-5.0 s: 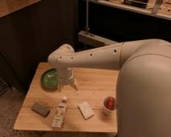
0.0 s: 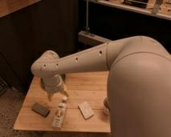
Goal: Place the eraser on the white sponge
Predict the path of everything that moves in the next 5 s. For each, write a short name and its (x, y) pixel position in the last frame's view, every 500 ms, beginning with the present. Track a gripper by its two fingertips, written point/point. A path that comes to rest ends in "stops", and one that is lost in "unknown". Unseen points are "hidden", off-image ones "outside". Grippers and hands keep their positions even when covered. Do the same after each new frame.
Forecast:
robot's right gripper: (50, 99)/(67, 95) (48, 101)/(66, 95) (47, 102)/(65, 96) (45, 104)/(63, 96) (43, 106)/(61, 97) (41, 108)/(58, 98) (40, 110)/(56, 99) (38, 111)/(54, 100) (35, 113)/(51, 100) (32, 116)/(48, 102) (28, 119)/(44, 104)

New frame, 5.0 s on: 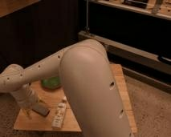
robot's right gripper: (28, 119)/(44, 104) (28, 120)/(43, 105) (27, 121)/(41, 106) (26, 122)/(40, 106) (25, 123)/(39, 107) (25, 124)/(38, 108) (24, 125)/(37, 108) (24, 125)/(37, 109) (24, 126)/(36, 110) (29, 119)/(40, 103) (33, 116)/(43, 100)

